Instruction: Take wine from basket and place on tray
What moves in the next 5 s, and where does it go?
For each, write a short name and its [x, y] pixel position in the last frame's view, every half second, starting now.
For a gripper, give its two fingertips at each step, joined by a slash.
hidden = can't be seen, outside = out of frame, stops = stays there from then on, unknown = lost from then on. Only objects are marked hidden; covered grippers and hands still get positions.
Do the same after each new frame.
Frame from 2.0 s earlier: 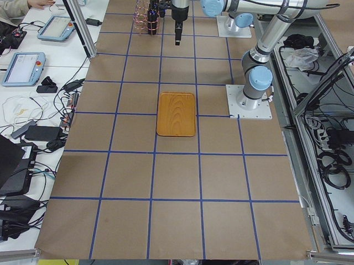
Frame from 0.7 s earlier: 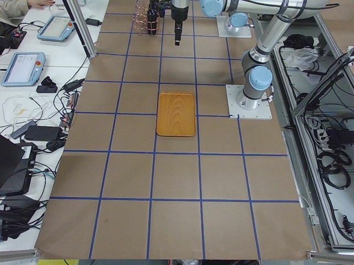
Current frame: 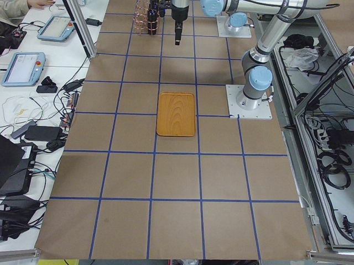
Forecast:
dark wine bottle: [154, 14] [154, 14] [153, 9] [156, 9] [162, 15] [168, 22] [178, 33] [190, 46] [190, 47] stops
robot's left gripper: [177, 45]/[178, 34] [178, 45]/[178, 34] [178, 45]/[178, 35] [178, 46]/[178, 35] [178, 46]/[178, 35] [177, 47]/[177, 36] [175, 50]/[175, 39] [174, 54]/[174, 42] stops
robot's right gripper: outside [155, 0]/outside outside outside outside [173, 4]/[174, 1] [185, 27]/[186, 24] [194, 34]/[195, 31] [195, 36]/[195, 31] [191, 32]/[191, 23] [178, 8]/outside

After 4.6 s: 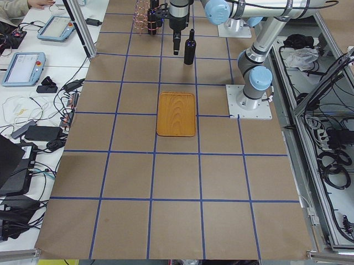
dark wine bottle: [190, 49] [190, 49] [190, 49] [190, 49] [190, 49] [190, 49] [190, 49] [190, 49] [184, 49] [178, 62] [173, 84]
robot's left gripper: [176, 55]/[176, 43] [176, 51]/[176, 40] [182, 37]/[183, 26] [186, 29]/[188, 20] [187, 32]/[190, 23] [189, 39]/[193, 30] [190, 39]/[193, 32] [191, 38]/[192, 35] [187, 35]/[189, 32] [174, 46]/[176, 43] [171, 74]/[173, 69]
robot's right gripper: [188, 28]/[188, 19] [176, 1]/outside outside outside stops

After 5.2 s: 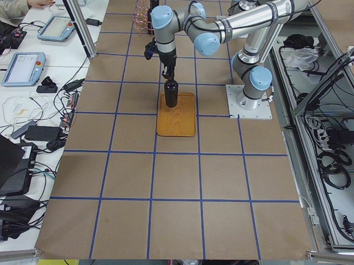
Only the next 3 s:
dark wine bottle: [171, 92] [172, 97] [173, 102] stops
robot's left gripper: [171, 82]/[172, 77] [171, 91]/[173, 87] [171, 94]/[173, 89] [172, 94]/[175, 85] [175, 80]/[176, 67] [176, 56]/[175, 45] [178, 43]/[178, 32]

